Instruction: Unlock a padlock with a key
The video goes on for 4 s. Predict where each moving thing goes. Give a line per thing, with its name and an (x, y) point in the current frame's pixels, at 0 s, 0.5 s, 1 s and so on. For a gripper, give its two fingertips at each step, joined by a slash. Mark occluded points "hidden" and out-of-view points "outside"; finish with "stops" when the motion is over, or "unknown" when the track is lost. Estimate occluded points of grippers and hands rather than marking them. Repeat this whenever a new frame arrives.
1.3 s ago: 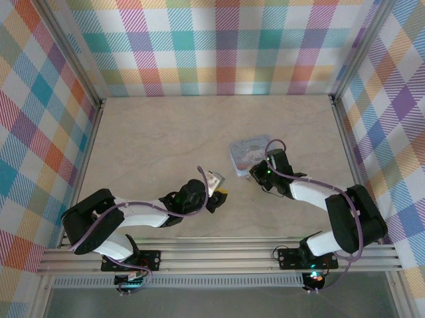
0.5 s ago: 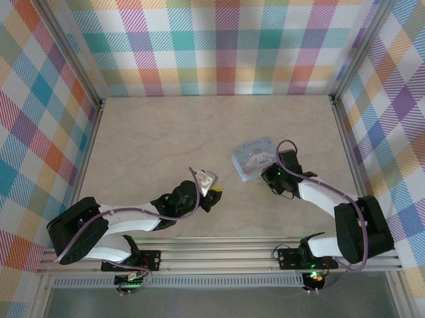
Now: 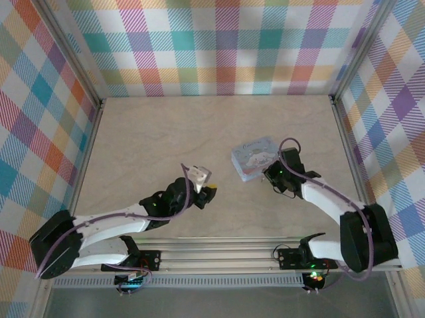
small padlock with key: (265, 178) hidden (188, 168) stops
robot's left gripper: (205, 178)/(213, 184) (155, 158)/(181, 162) (145, 172)/(171, 174) (138, 174)/(164, 175) (127, 157)/(154, 158) (127, 155)/(151, 154) (128, 161)/(151, 158) (135, 159)/(157, 158) (135, 159)/(157, 158)
robot's right gripper: (269, 171)/(270, 172) (246, 179)/(247, 179) (194, 160)/(194, 161) (185, 160)/(193, 161) (220, 125)/(240, 125) (286, 142)/(312, 145) (288, 162)/(312, 163) (284, 151)/(307, 152) (287, 147)/(309, 149)

